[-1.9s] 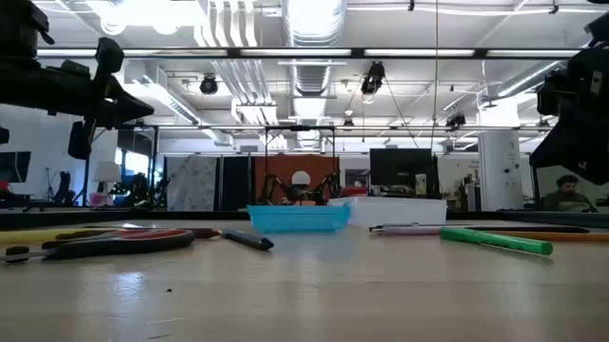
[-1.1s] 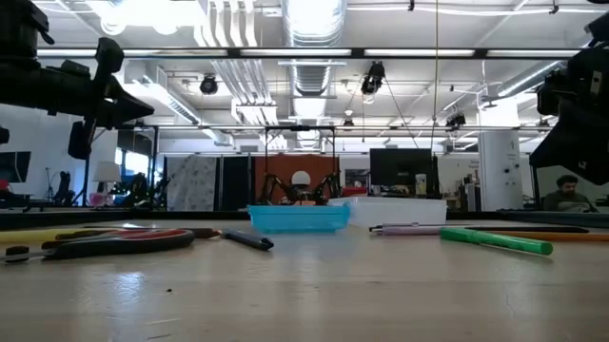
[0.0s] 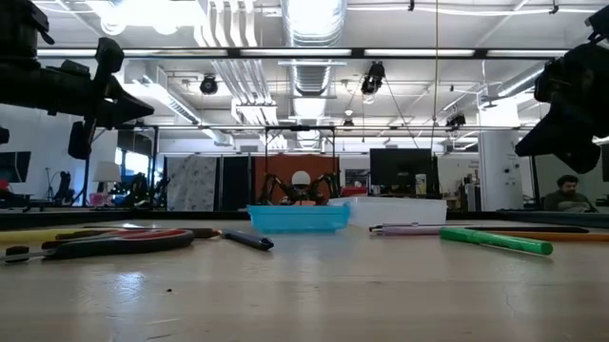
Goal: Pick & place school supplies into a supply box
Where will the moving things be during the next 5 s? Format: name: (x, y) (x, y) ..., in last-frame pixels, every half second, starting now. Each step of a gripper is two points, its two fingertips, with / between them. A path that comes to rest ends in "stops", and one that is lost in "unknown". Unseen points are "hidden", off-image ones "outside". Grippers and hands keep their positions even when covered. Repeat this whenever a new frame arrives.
robot's right gripper: (518, 152)/(518, 153) (480, 85)/(479, 88) (468, 85)/(468, 87) (445, 107)/(453, 120) (527, 161)/(524, 167) (527, 214)/(507, 208) (539, 244)/(516, 235) (529, 234)/(512, 226) (521, 226)/(503, 219) (430, 130)/(425, 128) (381, 68)/(393, 77)

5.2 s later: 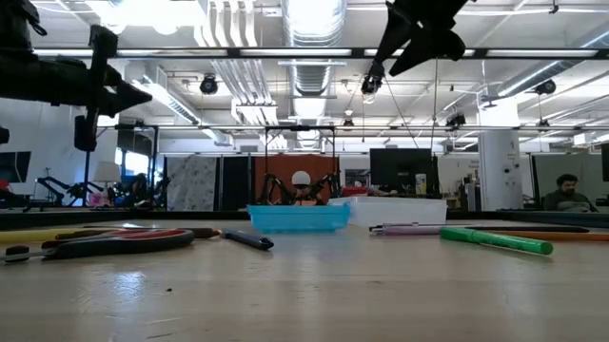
red and black scissors: (99, 245) (99, 245) (99, 245) (99, 245) (99, 245) (99, 245) (99, 245) (99, 245) (99, 245) (105, 237) (128, 204)
robot's left gripper: (152, 99)/(152, 99) (157, 72)/(157, 72) (183, 84)/(183, 84) (175, 134)/(176, 133) (139, 164)/(150, 157) (133, 168)/(150, 163) (131, 223)/(148, 224) (133, 239)/(153, 243) (136, 249)/(149, 252) (150, 240)/(157, 242) (172, 198)/(180, 198)
robot's right gripper: (378, 63)/(391, 74) (373, 73)/(387, 83) (373, 75)/(386, 84) (377, 83)/(391, 93) (385, 101)/(399, 110) (390, 107)/(402, 115) (395, 108)/(407, 118) (409, 115)/(421, 123) stops

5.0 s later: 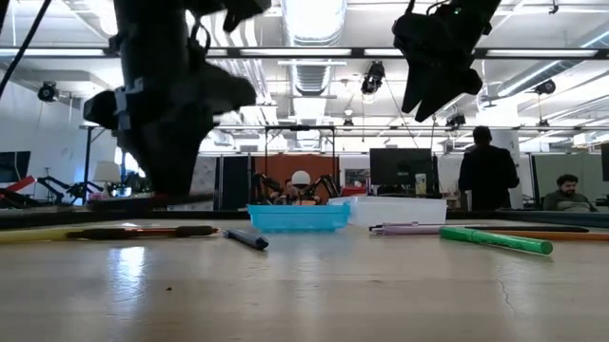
red and black scissors: (128, 204) (226, 116) (322, 112) (364, 147) (383, 175) hidden hidden hidden hidden hidden hidden
blue plastic lid: (299, 219) (299, 219) (299, 219) (299, 219) (293, 218) (279, 218) stops
robot's left gripper: (172, 198)/(180, 198) (266, 102)/(274, 98) (324, 109)/(329, 104) (372, 141)/(377, 136) (374, 175)/(379, 170) (362, 196)/(372, 189) (351, 157)/(360, 150) (256, 143)/(262, 139) (164, 175)/(162, 172) (149, 211)/(140, 211) (148, 246)/(141, 249)
robot's right gripper: (406, 113)/(418, 121) (401, 78)/(414, 88) (416, 65)/(434, 76) (424, 64)/(442, 75) (427, 67)/(446, 77) (429, 69)/(447, 79) (428, 70)/(447, 78) (420, 87)/(439, 94) (405, 94)/(423, 100) stops

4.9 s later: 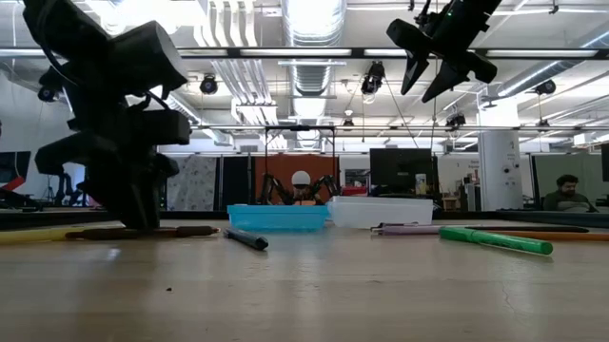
thin pencil: (120, 226) (135, 226) (164, 208) (263, 152) hidden hidden hidden hidden hidden hidden hidden
robot's left gripper: (149, 243)/(140, 246) (151, 248)/(150, 248) (176, 207)/(176, 207) (260, 132)/(260, 131) (346, 159)/(347, 158) (361, 178)/(366, 171) (305, 151)/(311, 145) (244, 128)/(249, 125) (208, 140)/(213, 135) stops
robot's right gripper: (404, 94)/(422, 101) (405, 95)/(422, 101) (404, 94)/(423, 101) (404, 94)/(422, 101) (404, 94)/(423, 101) (405, 94)/(424, 101) (404, 98)/(420, 104) (455, 123)/(461, 130) (527, 184)/(513, 182) (529, 237)/(512, 228) (535, 234)/(519, 228)

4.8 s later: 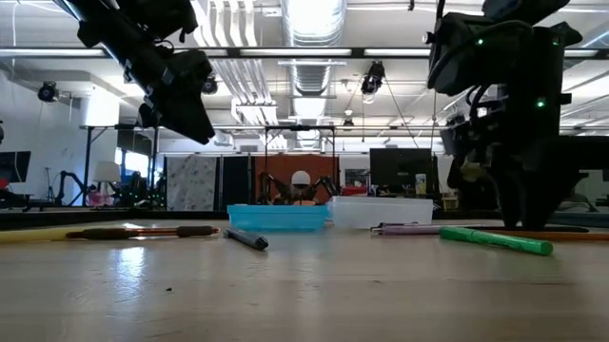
black marker: (526, 230) (526, 230) (526, 230) (518, 205) (478, 159) (388, 178) hidden hidden hidden hidden hidden
yellow highlighter: (40, 236) (40, 236) (40, 236) (40, 236) (40, 236) (40, 236) (40, 236) (40, 236) (40, 236) (40, 236) (64, 225)
robot's left gripper: (207, 139)/(212, 134) (206, 140)/(211, 135) (205, 142)/(210, 138) (205, 142)/(210, 138) (206, 141)/(212, 137) (199, 146)/(204, 142) (135, 173)/(135, 171) (20, 199)/(16, 193) (31, 235)/(27, 234) (21, 262)/(20, 263) (59, 225)/(59, 225)
robot's right gripper: (529, 234)/(511, 225) (530, 237)/(514, 232) (526, 246)/(519, 243) (540, 236)/(539, 236) (443, 149)/(444, 150) (377, 180)/(387, 187) (373, 145)/(390, 159) (387, 134)/(402, 143) (392, 141)/(406, 149) (393, 142)/(407, 149) (386, 135)/(402, 141)

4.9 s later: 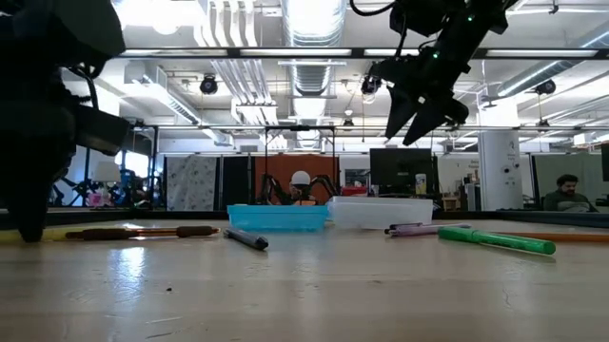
yellow highlighter: (40, 236) (158, 181) (253, 137) hidden hidden hidden hidden hidden hidden hidden hidden
orange pen with brown grip: (143, 233) (143, 233) (143, 233) (143, 233) (143, 233) (143, 233) (143, 233) (144, 232) (147, 232) (147, 231) (211, 127)
robot's left gripper: (38, 239)/(38, 239) (143, 161)/(144, 160) (285, 137)/(285, 136) (351, 178)/(353, 176) (354, 171)/(361, 159) (227, 148)/(230, 144) (153, 174)/(144, 171) (153, 211)/(146, 212) (138, 249)/(132, 252) (142, 238)/(142, 237) (217, 126)/(218, 126)
robot's right gripper: (389, 137)/(404, 144) (384, 129)/(401, 137) (387, 106)/(406, 117) (399, 105)/(419, 116) (401, 107)/(421, 116) (400, 108)/(419, 116) (401, 113)/(419, 121) (402, 115)/(421, 123) stops

